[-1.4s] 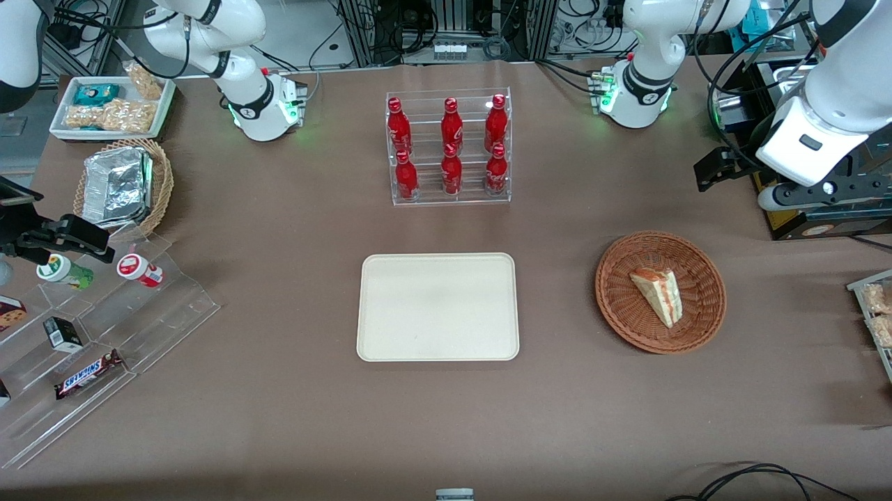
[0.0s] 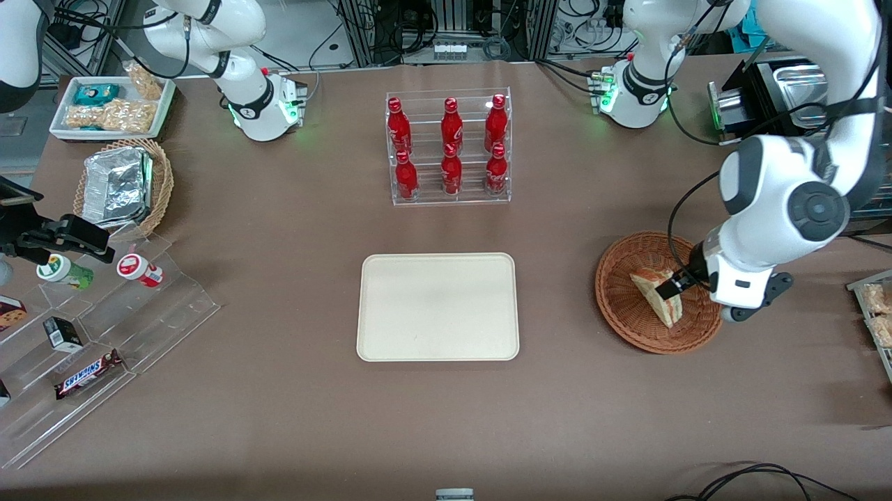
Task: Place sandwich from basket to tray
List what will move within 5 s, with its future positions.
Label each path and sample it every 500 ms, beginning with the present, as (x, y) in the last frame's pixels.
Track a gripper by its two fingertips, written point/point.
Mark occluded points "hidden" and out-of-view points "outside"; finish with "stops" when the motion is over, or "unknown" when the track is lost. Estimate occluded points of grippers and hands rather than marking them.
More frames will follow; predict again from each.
triangular sandwich: (659, 295) (659, 295) (659, 296) (658, 302) (661, 311) (643, 303) (561, 291) (503, 290) (468, 300) (450, 303) (444, 304)
gripper: (662, 291)/(695, 267) (648, 297)/(676, 274) (647, 300)/(674, 276) (653, 301)/(665, 288) (661, 307)/(667, 302) (648, 297)/(654, 294) (563, 274)/(569, 273) (508, 262)/(515, 262) (471, 286)/(479, 286) (450, 289)/(459, 288) (442, 287)/(453, 286)

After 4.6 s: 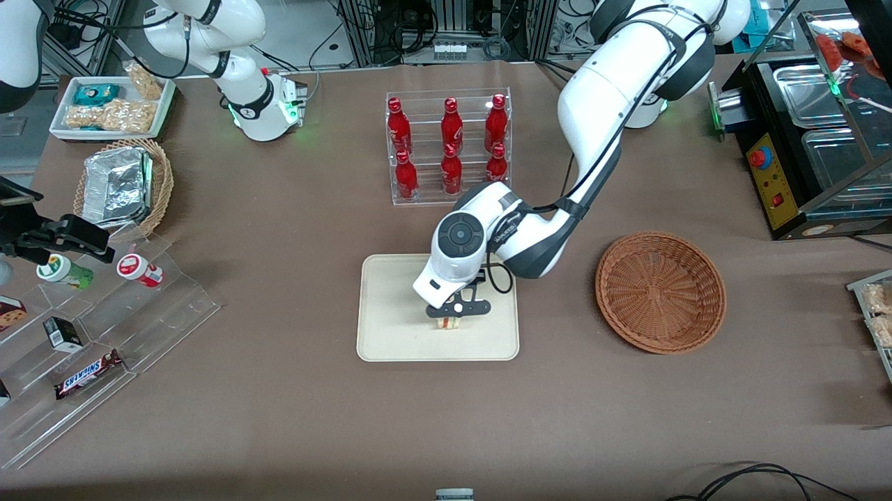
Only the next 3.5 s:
gripper: (448, 288)/(457, 287) (441, 288)/(453, 287) (459, 300)/(498, 291) (522, 266)/(571, 253) (648, 222)/(703, 210) (701, 198)/(753, 183) (727, 165)/(784, 158) (735, 138)/(795, 132)

